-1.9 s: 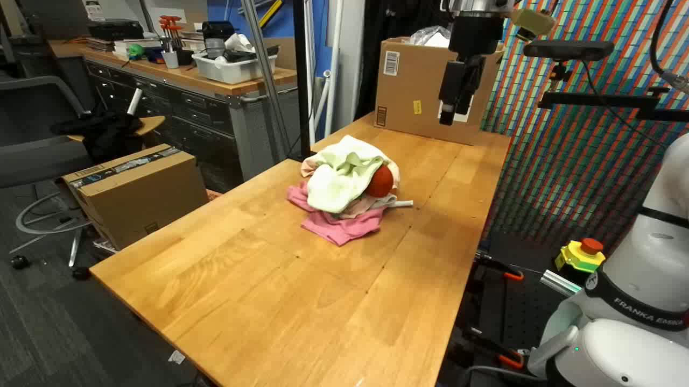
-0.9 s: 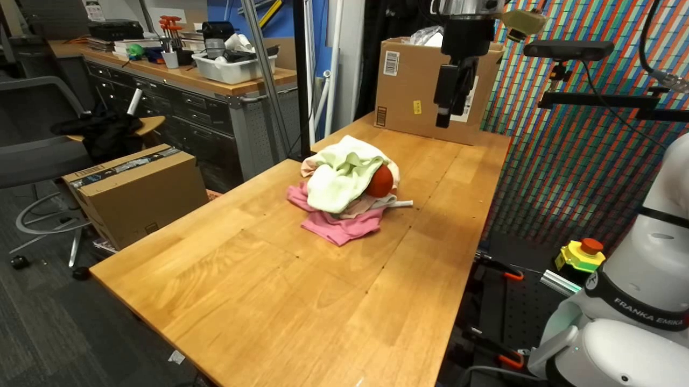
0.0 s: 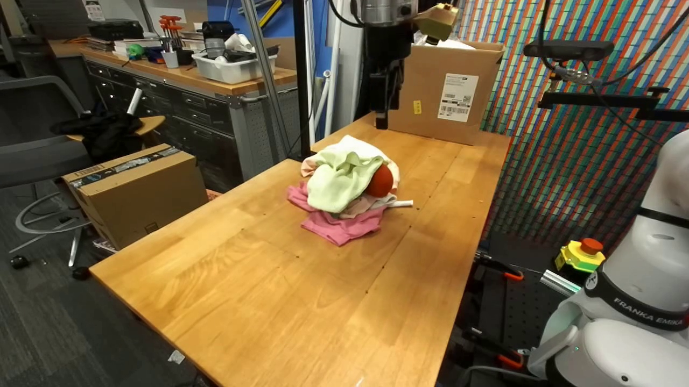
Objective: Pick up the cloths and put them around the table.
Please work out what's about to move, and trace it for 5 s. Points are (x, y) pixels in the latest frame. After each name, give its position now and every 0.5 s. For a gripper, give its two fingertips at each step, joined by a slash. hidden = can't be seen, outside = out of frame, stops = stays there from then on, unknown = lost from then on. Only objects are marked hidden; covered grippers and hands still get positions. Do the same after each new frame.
light green cloth: (344, 173) (344, 173) (344, 173) (344, 173) (344, 173) (344, 173) (344, 173) (344, 173) (344, 170) (342, 153) (350, 127)
gripper: (394, 108)/(383, 127) (356, 119)/(349, 143) (353, 132)/(346, 156) (354, 142)/(348, 167) (354, 142)/(349, 168) (354, 136)/(349, 164) (355, 135)/(351, 162) (357, 148)/(355, 158) (355, 148)/(354, 150) (350, 123)/(349, 125) (357, 82)/(355, 84)

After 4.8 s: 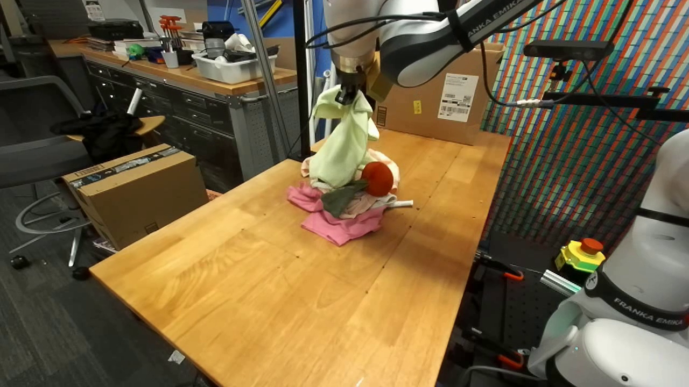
light green cloth: (342, 137) (363, 112) (384, 81) (407, 73) (430, 66) (450, 73) (457, 78) (451, 103) (443, 131) stops
gripper: (353, 97)/(352, 99) (368, 62)/(366, 64) (392, 27)/(390, 29) (414, 8)/(411, 10) (442, 11)/(440, 12) (468, 23)/(466, 24) (476, 32)/(474, 33) (483, 34)/(472, 38) (489, 29)/(461, 37) (463, 32)/(432, 41) (414, 68)/(384, 75)

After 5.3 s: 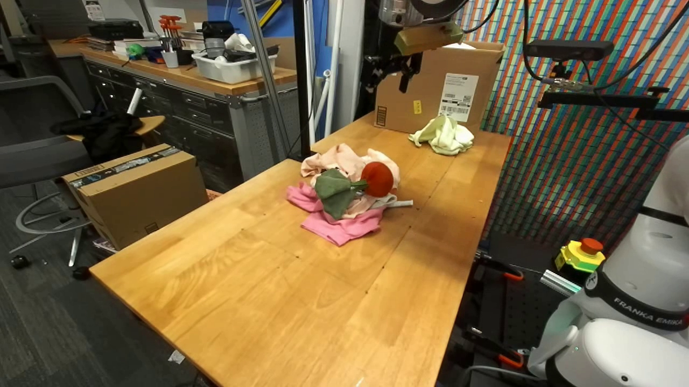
red plush radish with green leaves: (354, 187) (354, 187) (354, 187) (354, 187) (354, 187) (354, 187) (353, 188) (353, 188) (354, 181) (356, 171) (364, 140)
gripper: (401, 91)/(373, 100) (395, 123)/(376, 134) (395, 148)/(388, 161) (389, 163)/(386, 178) (379, 164)/(375, 180) (374, 169)/(370, 186) (373, 175)/(369, 190) (371, 182)/(369, 188) (370, 181)/(369, 185) (372, 161)/(371, 164) (383, 129)/(382, 131)

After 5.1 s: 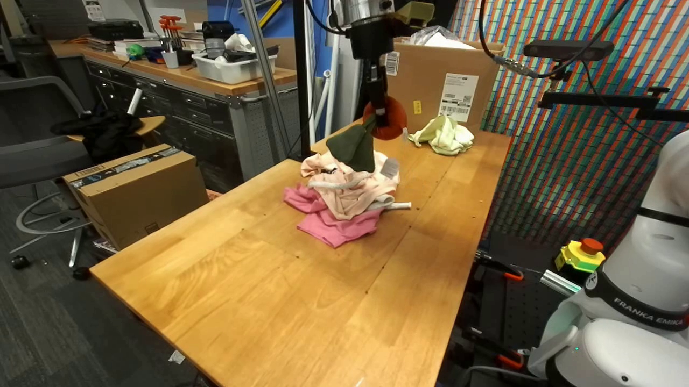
red plush radish with green leaves: (366, 132) (364, 124) (344, 128) (313, 143) (272, 160) (244, 180) (237, 199) (188, 202) (140, 205) (134, 228) (142, 249)
gripper: (384, 123)/(384, 125) (381, 111)/(381, 113) (360, 114)/(361, 117) (328, 128)/(329, 130) (287, 145)/(287, 148) (262, 161)/(262, 165) (259, 183)/(260, 187) (220, 190)/(220, 194) (171, 188)/(167, 193) (161, 215)/(156, 220) (175, 238)/(170, 243)

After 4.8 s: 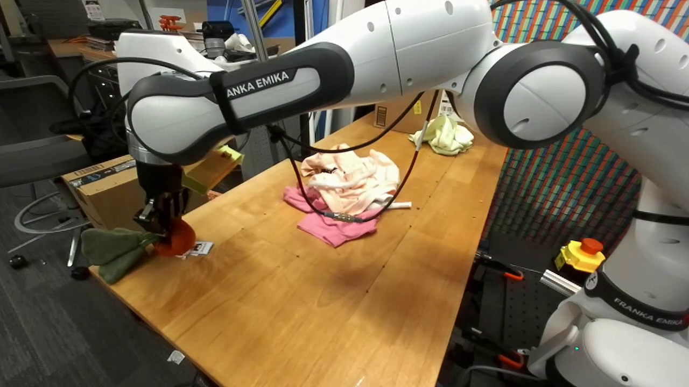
gripper: (174, 236)/(169, 241) (179, 239)/(172, 247) (194, 231)/(175, 254) (191, 211)/(172, 239) (238, 164)/(225, 188) (298, 144)/(290, 165) (331, 133)/(322, 156) (351, 135)/(340, 156) (348, 150)/(335, 165) (350, 159)/(337, 170) (352, 168)/(340, 179)

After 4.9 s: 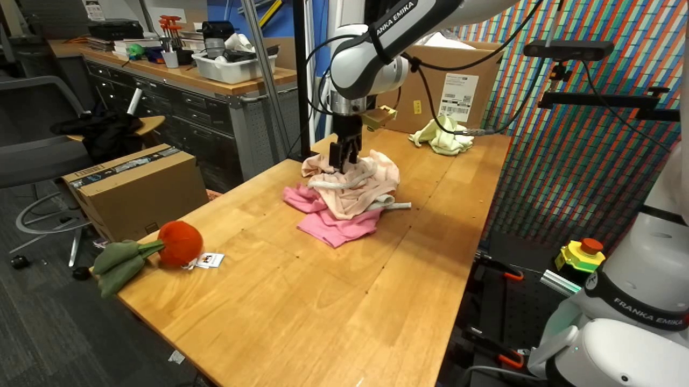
peach printed shirt: (351, 181) (351, 181) (351, 181) (348, 173) (337, 131) (343, 78) (341, 65) (340, 105) (372, 130) (390, 162) (391, 204)
white rope: (354, 191) (354, 191) (354, 191) (351, 186) (348, 171) (349, 179) stops
gripper: (353, 167)/(340, 179) (350, 171)/(341, 179) (345, 169)/(343, 171) (341, 152)/(339, 154) (343, 96)/(341, 97) (348, 36)/(345, 37) (348, 18)/(344, 19) (342, 53)/(340, 54) (368, 79)/(367, 80) (388, 112)/(389, 113) (377, 154)/(380, 157)

